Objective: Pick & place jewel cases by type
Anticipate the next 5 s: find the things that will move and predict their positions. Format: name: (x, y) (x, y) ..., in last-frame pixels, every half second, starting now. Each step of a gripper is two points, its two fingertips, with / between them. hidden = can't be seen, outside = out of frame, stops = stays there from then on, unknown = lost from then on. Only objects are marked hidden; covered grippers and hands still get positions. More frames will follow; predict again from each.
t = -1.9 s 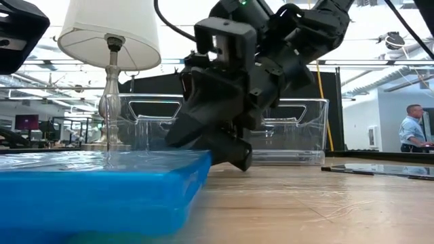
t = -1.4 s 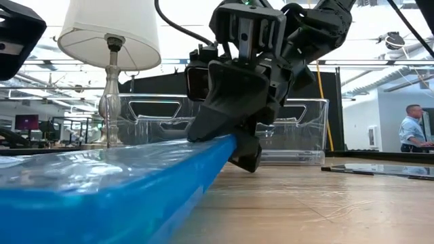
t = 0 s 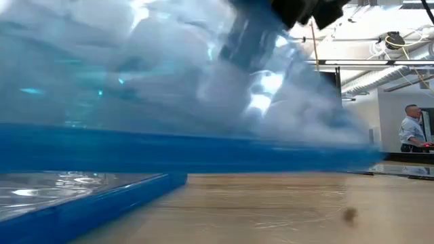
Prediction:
blue plastic disc case: (170, 85) (295, 39) (212, 37) (196, 59) (180, 81) (169, 93) (161, 102) (155, 122) (153, 129) (151, 144) (151, 150)
right gripper: (227, 58)/(239, 68) (258, 24)/(267, 28) (248, 17)/(256, 18) (222, 35)/(229, 38) (197, 53)/(202, 58) (179, 63)/(185, 68) (172, 71)/(178, 77) (169, 90)/(175, 98) (176, 86)/(184, 99) (187, 47)/(193, 65) outside

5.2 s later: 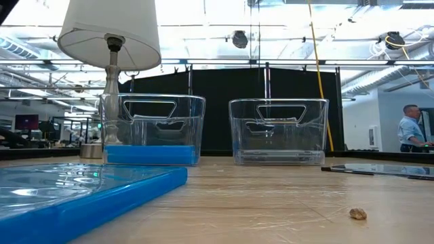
slim clear jewel case: (388, 171) (388, 171) (388, 171) (388, 171) (388, 171) (388, 171) (388, 171) (388, 171) (389, 171) (396, 173) (408, 178)
left gripper: outside (24, 89)/(31, 80) (75, 78)/(81, 67) (125, 66)/(131, 55) (167, 57)/(174, 45) stops
right gripper: outside outside outside outside outside (374, 114)/(380, 113) (376, 138)/(381, 138) (375, 150)/(382, 151) (373, 159)/(381, 160) (368, 165)/(379, 167) (372, 170)/(386, 171)

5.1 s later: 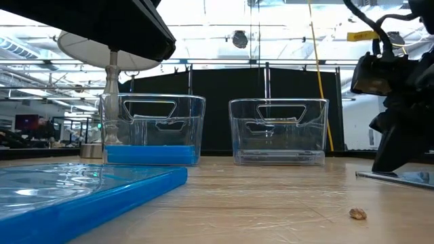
left gripper: (169, 58)/(175, 45) (170, 58)/(176, 45) (242, 79)/(249, 70) (321, 113)/(329, 105) (366, 139)/(373, 131) (368, 163)/(376, 158) (389, 188)/(397, 181) (377, 189)/(387, 182) (348, 183)/(357, 178) (345, 182)/(353, 178) (351, 182)/(359, 178)
right gripper: (373, 171)/(388, 172) (334, 115)/(340, 117) outside outside outside outside outside outside outside outside outside

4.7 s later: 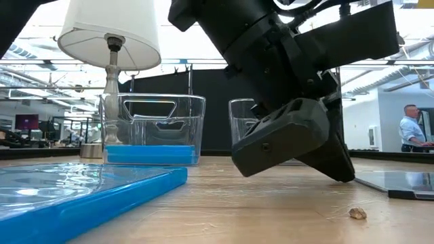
slim clear jewel case: (410, 183) (416, 183) (418, 184) hidden hidden hidden hidden hidden hidden hidden hidden
left gripper: (345, 182)/(353, 178) (353, 183)/(361, 178) (357, 183)/(365, 178) (395, 184)/(399, 178) (433, 184)/(433, 179) (433, 184)/(433, 179) (433, 156)/(433, 149) (433, 112)/(433, 102) outside outside outside

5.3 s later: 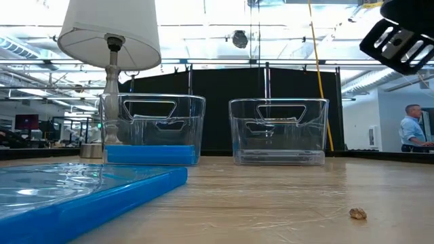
slim clear jewel case: hidden hidden hidden hidden hidden hidden (258, 67) (265, 102) (268, 115) (276, 121) (287, 125)
clear plastic bin: (279, 131) (279, 131) (279, 131) (279, 131) (279, 131) (279, 131) (279, 131) (279, 131) (279, 131) (280, 131) (288, 131)
left gripper: outside outside outside outside outside outside (67, 21)/(68, 11) (71, 22)/(73, 12) (71, 22)/(72, 12) (69, 21)/(71, 11) (63, 13)/(65, 5)
right gripper: outside outside outside outside outside outside (274, 54)/(279, 57) (278, 86)/(284, 89) (278, 98)/(285, 102) (288, 102)/(294, 107) (299, 107)/(306, 113)

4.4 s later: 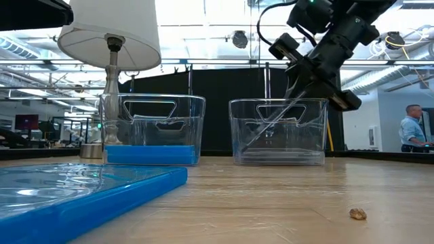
slim clear jewel case: (274, 121) (285, 124) (296, 127) (295, 144) (295, 150) stops
clear plastic bin: (279, 131) (287, 131) (295, 131) stops
left gripper: (71, 22)/(72, 12) (64, 15)/(66, 6) (58, 7)/(60, 0) (86, 21)/(88, 12) (124, 33)/(127, 23) (131, 49)/(135, 40) (120, 44)/(124, 33) (130, 59)/(134, 47) outside outside outside
right gripper: (285, 101)/(292, 106) (297, 106)/(303, 112) (309, 110)/(315, 119) (306, 64)/(315, 73) outside outside (300, 3)/(303, 2) (277, 18)/(278, 12) (266, 24)/(267, 18) (254, 22)/(254, 15) (194, 100)/(196, 93)

